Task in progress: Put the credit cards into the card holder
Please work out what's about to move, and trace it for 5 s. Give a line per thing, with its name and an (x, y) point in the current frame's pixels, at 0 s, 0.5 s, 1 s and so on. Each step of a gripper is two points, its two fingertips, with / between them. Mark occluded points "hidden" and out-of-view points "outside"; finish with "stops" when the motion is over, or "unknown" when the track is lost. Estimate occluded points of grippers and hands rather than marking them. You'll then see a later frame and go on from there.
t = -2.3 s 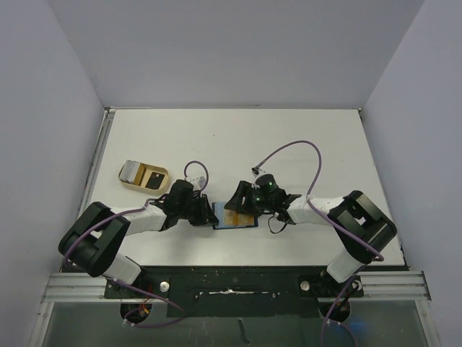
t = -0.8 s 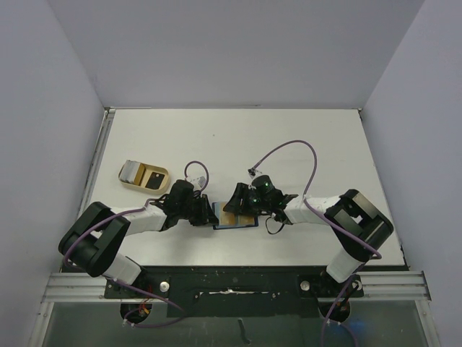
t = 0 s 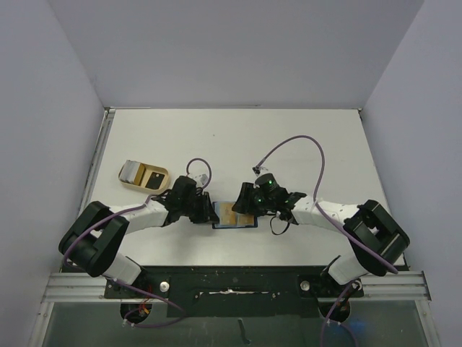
gold credit card: (228, 214) (230, 213) (233, 212) (235, 212) (239, 211) (244, 213) stops
robot's left gripper: (217, 221)/(219, 221) (221, 217)/(222, 217) (224, 216)/(226, 215) (229, 213)/(231, 213) (235, 211)/(237, 211) (234, 211)/(238, 211) (194, 177)/(209, 177) (138, 169)/(153, 167) (129, 171)/(143, 172) (127, 170)/(140, 172) (128, 173)/(137, 174)
robot's right gripper: (233, 209)/(241, 210) (237, 208)/(242, 208) (238, 212)/(242, 212) (240, 211)/(244, 212) (242, 209)/(246, 209) (248, 203)/(260, 205) (247, 200)/(266, 201) stops

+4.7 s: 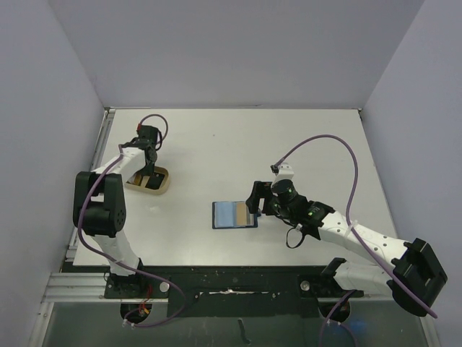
gold credit card with black stripe: (139, 176) (139, 176) (141, 176) (140, 175) (142, 173) (157, 164) (189, 175) (212, 193) (223, 206) (225, 213) (225, 215)
robot's left gripper: (128, 172)/(139, 174) (129, 173)/(136, 174) (131, 172)/(134, 173) (135, 171)/(135, 171) (141, 169)/(141, 169) (154, 158)/(154, 158) (189, 174)/(189, 174) (209, 195)/(209, 195) (220, 205)/(220, 205) (221, 212)/(221, 212) (222, 215)/(222, 215)
robot's right gripper: (247, 202)/(266, 202) (247, 202)/(266, 202) (247, 202)/(266, 202) (246, 203)/(265, 202) (247, 203)/(265, 202) (248, 206)/(267, 205) (250, 206)/(260, 206) (250, 209)/(258, 208) (251, 211)/(255, 211) stops

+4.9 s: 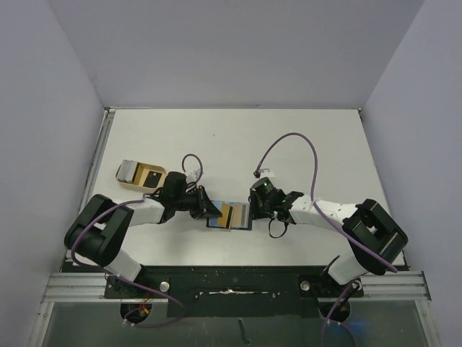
gold credit card with black stripe: (225, 215) (225, 216) (227, 218) (229, 217) (231, 214) (232, 214) (233, 215) (236, 215) (239, 215) stops
robot's left gripper: (222, 215)/(222, 215) (221, 217)/(221, 217) (223, 219)/(223, 219) (225, 216)/(225, 216) (226, 214)/(226, 214) (229, 215)/(230, 215) (227, 215)/(232, 214) (232, 217)/(236, 216) (235, 216)/(240, 215) (232, 206)/(238, 206) (191, 172)/(200, 172)
robot's right gripper: (251, 212)/(255, 212) (251, 213)/(255, 213) (251, 213)/(255, 213) (251, 213)/(255, 213) (251, 214)/(254, 214) (250, 214)/(254, 214) (250, 215)/(253, 215) (250, 215)/(252, 215) (251, 214)/(254, 214) (252, 212)/(259, 211) (249, 205)/(265, 205)

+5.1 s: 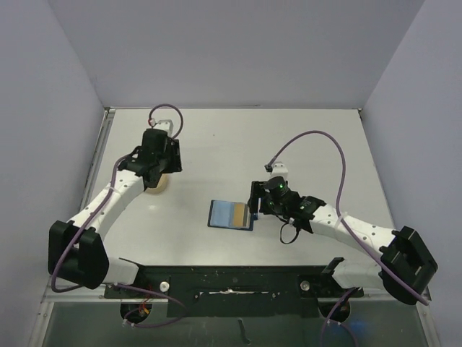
robot's left gripper: (170, 164)/(180, 164) (131, 168)/(141, 168) (127, 169)/(137, 170) (127, 172)/(133, 173) (128, 172)/(131, 172) stops

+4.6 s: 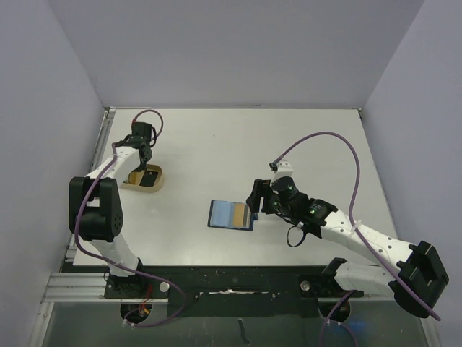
gold credit card with black stripe: (134, 174) (135, 174) (145, 170) (183, 170) (207, 180) (217, 190) (222, 191) (231, 197) (236, 204) (238, 207) (238, 207)
robot's left gripper: (128, 170)/(129, 170) (133, 171)/(133, 171) (145, 163)/(145, 163) (180, 169)/(180, 169) (199, 180)/(199, 180) (210, 190)/(210, 190) (209, 195)/(210, 193) (205, 204)/(209, 202) (211, 216)/(212, 216) (213, 220)/(213, 220) (215, 223)/(215, 223)
robot's right gripper: (247, 201)/(263, 200) (247, 201)/(263, 200) (247, 201)/(262, 201) (242, 195)/(251, 196) (228, 182)/(236, 182) (224, 179)/(226, 180) (227, 181)/(227, 181) (235, 185)/(235, 185) (240, 192)/(240, 192) (241, 195)/(241, 195) (243, 196)/(243, 196)

